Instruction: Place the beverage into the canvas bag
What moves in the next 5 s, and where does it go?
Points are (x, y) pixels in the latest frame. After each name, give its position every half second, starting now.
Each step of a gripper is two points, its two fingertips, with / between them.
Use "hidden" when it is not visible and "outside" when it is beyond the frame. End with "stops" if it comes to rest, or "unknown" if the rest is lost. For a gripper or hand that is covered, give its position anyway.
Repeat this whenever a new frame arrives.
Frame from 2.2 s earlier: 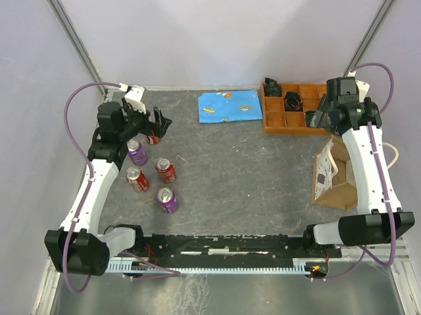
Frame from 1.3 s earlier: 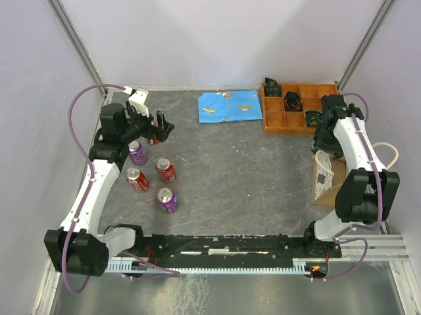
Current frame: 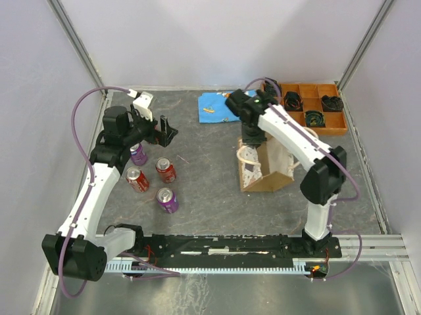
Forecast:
canvas bag: (266, 163) (242, 167) (232, 169) (232, 169) (228, 172) (221, 175) (217, 177) (216, 178) (217, 179) (217, 180) (216, 182)
robot's left gripper: (158, 122)/(177, 130) (157, 127)/(176, 137) (157, 129)/(176, 138) (159, 130)/(178, 138) (161, 130)/(179, 139) (162, 131)/(180, 139) (163, 132)/(181, 140) (168, 124)/(184, 133) (188, 149)/(198, 159) (197, 176)/(197, 177) (195, 184)/(197, 188)
robot's right gripper: (255, 148)/(255, 148) (223, 155)/(223, 155) (207, 156)/(226, 152) (217, 133)/(237, 129) (242, 137)/(255, 133) (249, 152)/(252, 151) (255, 164)/(255, 164) (241, 148)/(252, 145) (239, 150)/(253, 146) (247, 157)/(249, 156) (244, 157)/(247, 156)

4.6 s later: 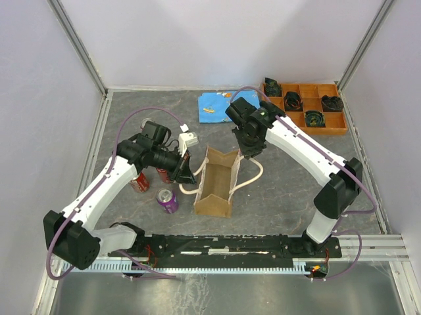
red soda can: (151, 132) (151, 132) (151, 132) (151, 132) (151, 132) (151, 133) (152, 133) (153, 134) (161, 125) (191, 116) (220, 135)
robot's left gripper: (196, 182)/(197, 183) (191, 179)/(198, 190) (164, 130)/(181, 139) (143, 118)/(163, 118) (141, 117)/(161, 117) (142, 124)/(161, 124) (143, 127)/(160, 128) (144, 129)/(160, 130) (148, 116)/(164, 117) (176, 99)/(191, 103) (213, 123)/(224, 135)
robot's right gripper: (247, 157)/(249, 157) (238, 158)/(251, 154) (234, 138)/(255, 133) (242, 130)/(265, 127) (248, 132)/(271, 131) (251, 135)/(274, 134) (251, 135)/(274, 134) (251, 135)/(274, 135) (250, 137)/(273, 138) (251, 139)/(273, 140) (253, 141)/(276, 142)

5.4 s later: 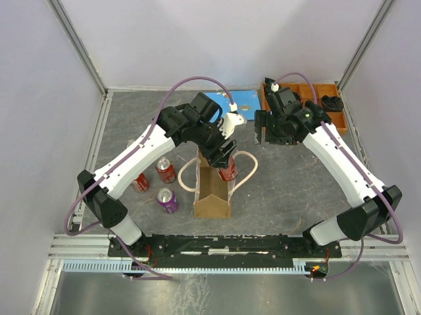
canvas bag: (214, 182) (214, 182) (214, 182) (214, 180) (215, 178) (216, 178) (218, 177) (218, 177) (218, 176) (218, 174) (219, 173)
red soda can: (226, 167) (219, 167) (217, 167) (220, 168) (224, 168) (226, 171) (228, 172) (228, 171) (229, 168) (230, 165) (232, 164)
robot's left gripper: (218, 152)/(226, 166) (213, 152)/(222, 166) (209, 154)/(218, 169) (212, 154)/(221, 168) (216, 156)/(226, 169) (220, 159)/(230, 171) (221, 158)/(231, 170) (223, 159)/(233, 170) (223, 155)/(234, 166) (226, 150)/(238, 160) (227, 152)/(239, 161)
robot's right gripper: (256, 141)/(279, 142) (261, 142)/(284, 143) (262, 143)/(285, 144) (263, 143)/(286, 144) (264, 145)/(287, 145) (264, 145)/(288, 146) (265, 147)/(288, 148) stops

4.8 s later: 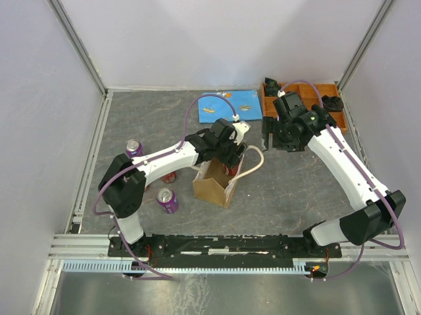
red soda can: (166, 170) (166, 170) (166, 170) (166, 170) (166, 170) (166, 170) (167, 170) (172, 148) (190, 104) (219, 149) (213, 155)
robot's left gripper: (226, 152)/(238, 162) (227, 152)/(239, 161) (224, 145)/(240, 158) (186, 112)/(205, 118) (160, 131)/(179, 136) (155, 158)/(174, 166) (158, 166)/(171, 172) (160, 140)/(174, 147) (185, 95)/(200, 103) (208, 141)/(218, 152) (203, 146)/(212, 158)
robot's right gripper: (264, 149)/(286, 150) (263, 150)/(286, 151) (262, 150)/(285, 151) (256, 135)/(278, 135) (245, 138)/(265, 140) (244, 143)/(263, 146) (244, 142)/(264, 146) (244, 143)/(263, 147) stops

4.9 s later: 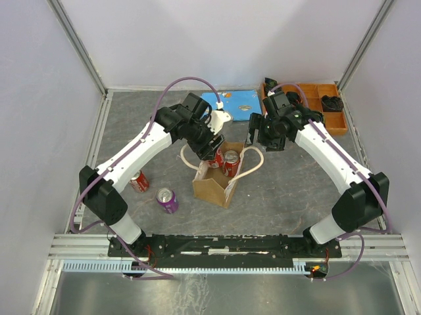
robot's left gripper: (204, 146)/(213, 158) (202, 147)/(210, 160) (207, 148)/(214, 160) (211, 148)/(219, 160) (213, 148)/(222, 160) (213, 154)/(221, 166) (213, 154)/(222, 165) (212, 151)/(222, 162) (212, 148)/(222, 159) stops

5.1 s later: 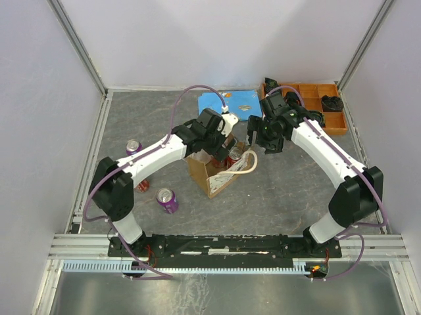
robot's left gripper: (210, 141)/(226, 155) (201, 129)/(219, 142) (173, 129)/(193, 135) (172, 137)/(191, 143) (171, 137)/(190, 143) (172, 138)/(191, 143) (173, 138)/(191, 143) (173, 139)/(192, 145) (175, 141)/(193, 146) (175, 142)/(194, 148) (181, 123)/(200, 130)
robot's right gripper: (245, 148)/(264, 152) (243, 137)/(262, 139) (214, 137)/(231, 129) (215, 152)/(231, 142) (213, 155)/(227, 145) (214, 154)/(226, 146) (216, 152)/(229, 143) (216, 152)/(230, 143) (221, 152)/(239, 141) (220, 153)/(237, 142) (217, 142)/(236, 131)

